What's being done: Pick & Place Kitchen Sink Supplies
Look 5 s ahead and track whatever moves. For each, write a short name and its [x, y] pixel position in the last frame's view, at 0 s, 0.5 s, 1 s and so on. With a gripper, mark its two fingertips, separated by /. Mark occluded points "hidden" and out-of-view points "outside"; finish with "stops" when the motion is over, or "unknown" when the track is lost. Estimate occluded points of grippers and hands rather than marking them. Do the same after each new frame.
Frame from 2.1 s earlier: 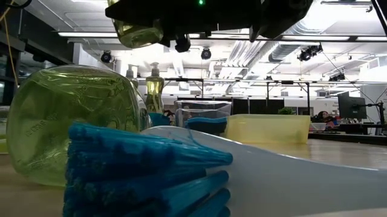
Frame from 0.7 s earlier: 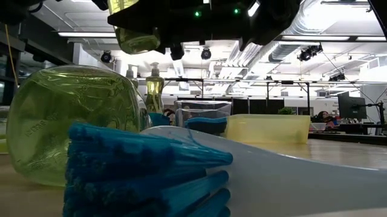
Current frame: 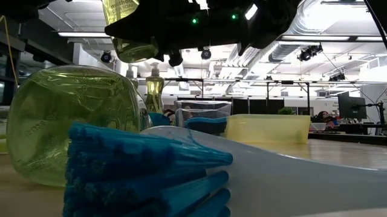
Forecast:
yellow-green soap pump bottle: [127, 22] [127, 22] [127, 24] [127, 27] [139, 23] [137, 25] [142, 26] [142, 27] [144, 25] [150, 20] [148, 24]
robot's right gripper: [111, 32]/[124, 45] [111, 33]/[124, 45] [111, 34]/[125, 47] [112, 27]/[129, 45] [131, 23]/[147, 39] [129, 23]/[142, 40] [138, 28]/[147, 45] [141, 23]/[148, 42] [148, 20]/[153, 39] [164, 3]/[166, 25] [157, 11]/[158, 34]

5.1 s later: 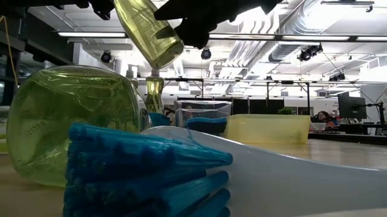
yellow-green soap pump bottle: [147, 25] [144, 35] [132, 47] [114, 54] [121, 78] [123, 94] [125, 100] stops
robot's left gripper: outside [136, 0]/outside [129, 21]/[133, 16] [120, 24]/[127, 24] [128, 53]/[136, 53] [127, 73]/[136, 73] [128, 82]/[137, 82] [125, 84]/[138, 85] [123, 86]/[136, 88] [120, 87]/[134, 89] [117, 83]/[135, 86]
robot's right gripper: [156, 11]/[158, 37] [156, 29]/[161, 44] [169, 52]/[180, 59] [168, 51]/[182, 62] [166, 60]/[181, 69] [164, 65]/[181, 73] stops

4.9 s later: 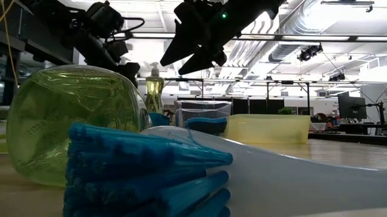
blue and white dish brush: [233, 175] [233, 175] [233, 175] [233, 175] [233, 175] [233, 175] [233, 175] [233, 175] [233, 175] [233, 170] [228, 166]
robot's left gripper: [118, 85]/[136, 88] [112, 77]/[128, 75] [112, 65]/[122, 55] [105, 60]/[113, 47] [107, 58]/[112, 43] [110, 54]/[112, 37] stops
robot's right gripper: [163, 63]/[179, 73] [162, 62]/[180, 74] [164, 63]/[185, 87] [164, 59]/[190, 91] [163, 35]/[195, 80] outside/[270, 57] outside outside outside outside outside

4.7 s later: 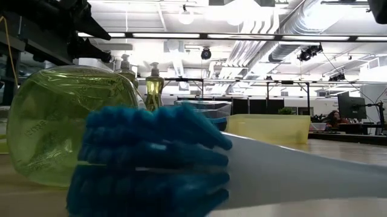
blue and white dish brush: [233, 168] [225, 165] [284, 109] [302, 68] [288, 69] [274, 79] [270, 89] [267, 99] [264, 107] [263, 110] [268, 110]
robot's right gripper: outside outside outside [351, 71]/[352, 72] [306, 70]/[310, 69] [292, 79]/[295, 77] [284, 86]/[287, 85] [278, 97]/[281, 96] [274, 110]/[277, 109] [273, 111]/[276, 109] [283, 109]/[286, 107]

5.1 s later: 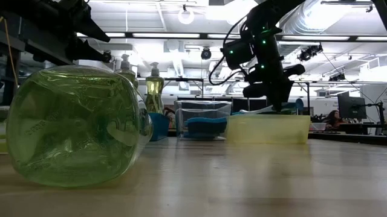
blue and white dish brush: [268, 110] [268, 112] [268, 120] [270, 128] stops
robot's left gripper: [107, 59]/[110, 41] [107, 59]/[110, 41] [107, 59]/[110, 41] [105, 62]/[108, 44] [99, 64]/[98, 43] [91, 63]/[90, 39] [91, 63]/[90, 39] [85, 76]/[92, 52] [67, 79]/[81, 51] [133, 47]/[140, 3] [73, 50]/[97, 19]
robot's right gripper: [283, 109]/[286, 107] [281, 111]/[284, 108] [278, 113]/[287, 107] [262, 92]/[274, 89] [247, 72]/[259, 74] [246, 65]/[259, 69] [236, 56]/[249, 63] [237, 60]/[251, 61] [252, 75]/[265, 70] [260, 108]/[273, 105] [274, 102]/[283, 101]

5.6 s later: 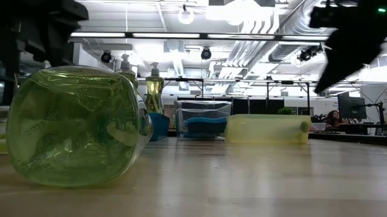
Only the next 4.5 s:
yellow-green soap pump bottle: [12, 130] [12, 130] [12, 130] [12, 130] [12, 130] [12, 130] [12, 130] [12, 125] [25, 89] [103, 66]
robot's left gripper: [18, 71]/[58, 69] [22, 76]/[61, 77] [7, 83]/[49, 87] outside/[21, 113] outside/[17, 133] outside/[12, 135] outside/[9, 135] outside/[13, 133] [43, 91]/[67, 87] [122, 54]/[140, 44]
robot's right gripper: [315, 91]/[320, 86] [369, 133]/[365, 129] [385, 138]/[376, 136] outside/[380, 136] outside/[379, 136] outside/[379, 135] outside/[379, 136] outside/[379, 136] outside/[378, 135] [385, 131]/[375, 134]

